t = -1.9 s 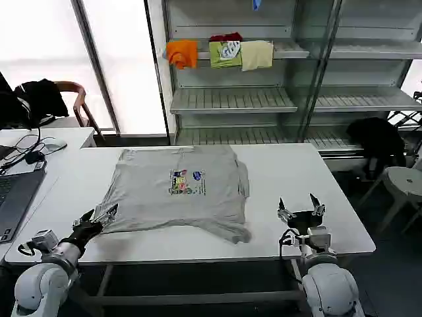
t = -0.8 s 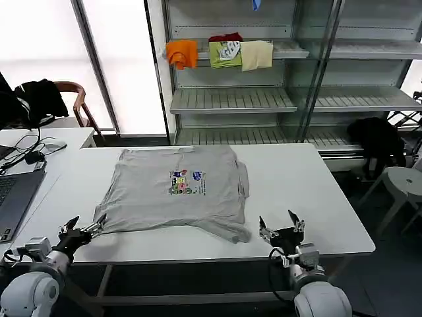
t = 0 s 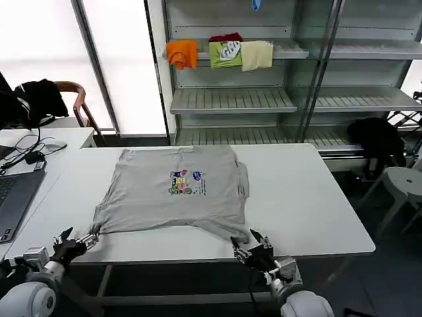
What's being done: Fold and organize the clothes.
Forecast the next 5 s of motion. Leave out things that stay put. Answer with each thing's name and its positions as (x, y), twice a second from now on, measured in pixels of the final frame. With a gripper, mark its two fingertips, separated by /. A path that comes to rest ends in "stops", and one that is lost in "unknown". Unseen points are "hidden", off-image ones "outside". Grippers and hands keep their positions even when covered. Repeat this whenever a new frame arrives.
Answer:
grey printed polo shirt: (178, 190) (178, 190) (178, 189) (177, 188) (177, 180) (177, 174) stops
robot's left gripper: (74, 227)/(98, 225) (92, 228)/(93, 228) (95, 224)/(95, 224) (96, 203)/(96, 203) (101, 184)/(101, 184) (107, 177)/(108, 177) (109, 177)/(109, 177) (97, 178)/(115, 174) (92, 176)/(112, 172) (95, 188)/(115, 186) (104, 193)/(109, 192)
robot's right gripper: (233, 235)/(239, 233) (235, 235)/(235, 235) (237, 225)/(237, 225) (234, 199)/(234, 199) (231, 171)/(231, 171) (232, 165)/(232, 165) (232, 162)/(232, 162) (225, 158)/(243, 153) (222, 163)/(241, 159) (229, 182)/(248, 178) (239, 189)/(239, 189)

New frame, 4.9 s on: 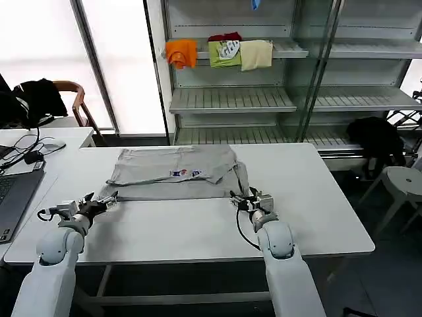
grey printed polo shirt: (176, 174) (176, 174) (176, 175) (180, 184) (182, 203) (181, 209) (181, 213) stops
robot's left gripper: (97, 192)/(116, 190) (107, 195)/(107, 195) (109, 196)/(109, 196) (104, 203)/(104, 203) (97, 224)/(97, 224) (79, 239)/(105, 239) (72, 230)/(98, 230) (91, 195)/(113, 195) (106, 173)/(125, 172) (109, 172)/(127, 172) (109, 177)/(126, 177)
robot's right gripper: (239, 188)/(239, 188) (239, 190)/(239, 190) (239, 191)/(239, 191) (249, 200)/(249, 200) (251, 226)/(251, 226) (241, 243)/(264, 235) (248, 220)/(272, 214) (229, 180)/(250, 176) (224, 163)/(242, 158) (224, 170)/(240, 165) (225, 173)/(236, 170)

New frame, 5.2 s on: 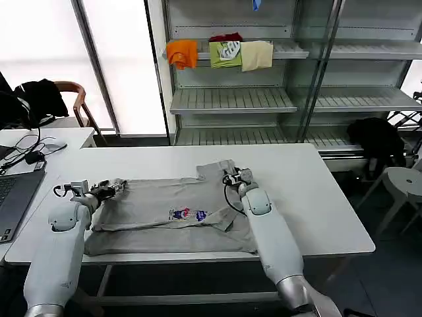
grey printed polo shirt: (181, 213) (179, 213) (175, 213) (173, 215) (172, 219) (171, 224) (171, 228) (171, 229) (170, 229) (167, 228) (165, 226)
robot's left gripper: (113, 180)/(121, 179) (118, 182)/(118, 182) (111, 176)/(111, 176) (107, 174)/(107, 174) (109, 188)/(109, 188) (105, 196)/(105, 196) (99, 201)/(99, 201) (91, 209)/(111, 210) (84, 211)/(105, 210) (101, 221)/(102, 221) (106, 224)/(106, 224)
robot's right gripper: (229, 174)/(232, 173) (230, 176)/(230, 176) (223, 167)/(223, 167) (213, 165)/(213, 165) (230, 179)/(230, 179) (234, 193)/(234, 193) (234, 205)/(234, 205) (227, 210)/(247, 202) (243, 193)/(265, 186) (266, 168)/(290, 165) (274, 161)/(299, 160)

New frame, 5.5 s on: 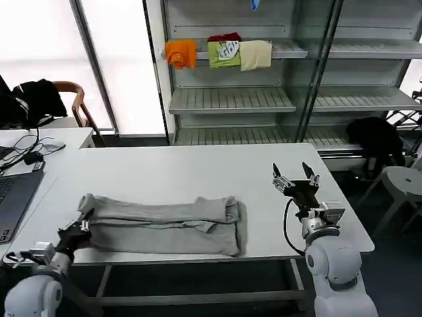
grey printed polo shirt: (162, 225) (108, 215) (117, 217) (132, 221) (134, 222) (136, 223) (136, 223) (136, 223) (136, 223) (135, 223) (88, 208)
robot's left gripper: (94, 211)/(94, 211) (31, 179)/(31, 179) (80, 172)/(80, 172) (145, 192)/(146, 192) (153, 200)/(174, 209) (164, 207)/(185, 216) (124, 194)/(147, 197) (95, 204)/(117, 204) (104, 215)/(105, 215) (109, 216)/(109, 216) (89, 198)/(90, 198)
robot's right gripper: (276, 161)/(301, 160) (268, 164)/(292, 163) (266, 171)/(289, 170) (267, 174)/(290, 173) (264, 175)/(287, 173) stops

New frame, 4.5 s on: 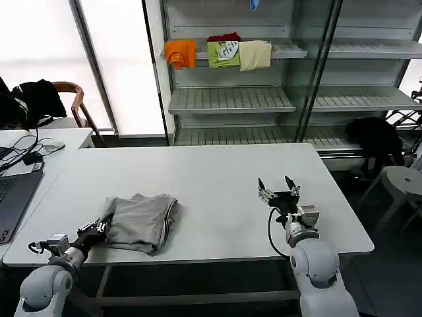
grey printed polo shirt: (135, 223) (88, 208) (42, 193) (73, 195) (123, 198) (155, 199) (160, 200) (160, 200) (160, 200) (165, 200) (178, 199)
robot's left gripper: (109, 216)/(109, 216) (89, 198)/(90, 198) (21, 165)/(21, 165) (65, 174)/(66, 175) (141, 182)/(144, 183) (180, 176)/(200, 183) (183, 162)/(205, 168) (135, 169)/(157, 172) (99, 182)/(122, 181) (84, 187)/(107, 186) (82, 190)/(105, 187)
robot's right gripper: (260, 176)/(283, 173) (262, 176)/(285, 174) (259, 179)/(281, 177) (265, 186)/(287, 184) (274, 191)/(297, 189) (269, 189)/(292, 187) (236, 187)/(257, 187) (194, 188)/(213, 188) (194, 196)/(200, 196) (197, 198)/(197, 198) (205, 189)/(205, 189)

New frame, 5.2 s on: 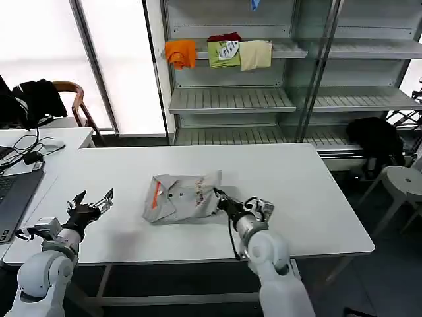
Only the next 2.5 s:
grey printed polo shirt: (183, 198) (196, 199) (208, 201) (221, 202) stops
robot's left gripper: (85, 190)/(109, 187) (86, 193)/(109, 190) (91, 197)/(114, 194) (103, 192)/(125, 191) (110, 193)/(132, 192) (108, 191)/(131, 190)
robot's right gripper: (211, 185)/(211, 185) (249, 194)/(249, 194) (250, 196)/(270, 196) (281, 197)/(304, 193) (304, 196)/(329, 190) (306, 195)/(331, 189)

